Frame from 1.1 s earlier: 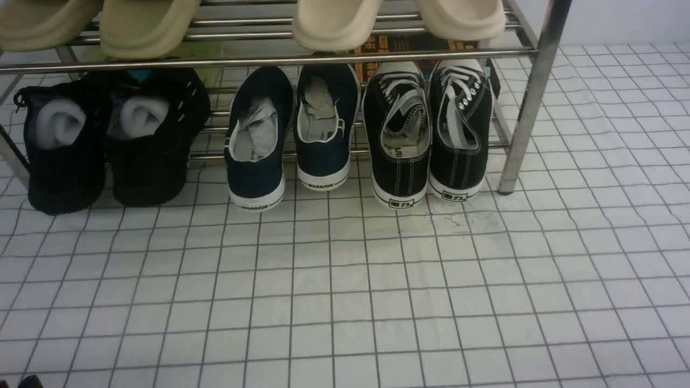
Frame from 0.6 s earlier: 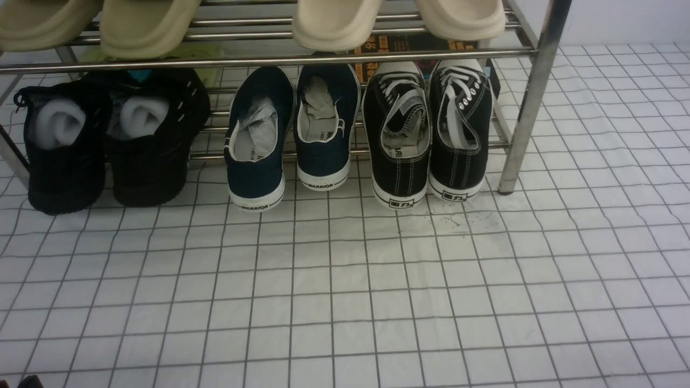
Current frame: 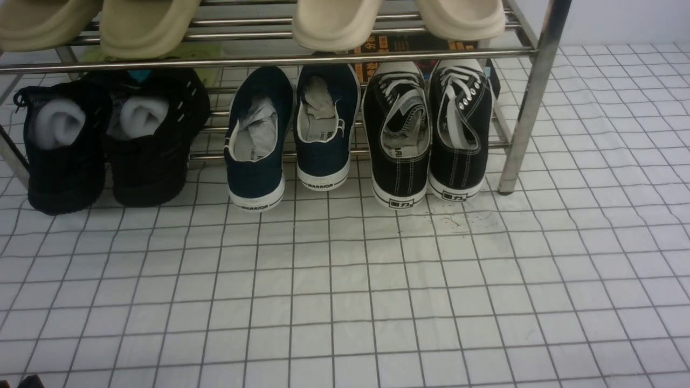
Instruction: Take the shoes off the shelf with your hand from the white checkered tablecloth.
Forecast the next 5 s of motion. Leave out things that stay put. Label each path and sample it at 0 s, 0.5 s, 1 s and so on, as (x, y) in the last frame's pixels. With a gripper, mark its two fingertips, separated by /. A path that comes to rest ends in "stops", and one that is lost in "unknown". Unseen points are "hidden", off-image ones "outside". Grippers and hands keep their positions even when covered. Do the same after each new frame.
black sneaker with white stuffing: (66, 144) (66, 144) (66, 144) (66, 144) (66, 144) (66, 145) (68, 157) (55, 214) (42, 270) (36, 296) (36, 296)
robot's left gripper: outside (69, 382)/(74, 366) outside outside outside/(9, 114) (16, 148)/(45, 120) (58, 156)/(61, 154) outside outside (42, 155)/(81, 136) (103, 155)/(131, 135)

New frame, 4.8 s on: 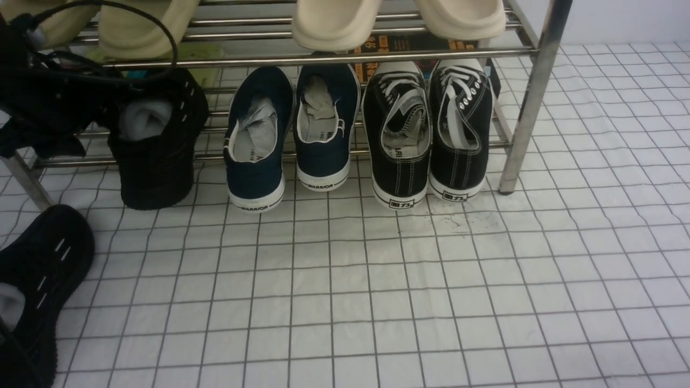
black sneaker with white stuffing: (156, 138) (158, 140) (128, 190) (120, 236) (117, 281) (116, 290) stops
robot's left gripper: (87, 147)/(119, 127) (125, 151)/(128, 149) (83, 183)/(87, 182) (102, 288)/(105, 287) (60, 291)/(75, 287) outside/(4, 286) (28, 337)/(28, 337) (12, 357)/(13, 357) outside outside outside

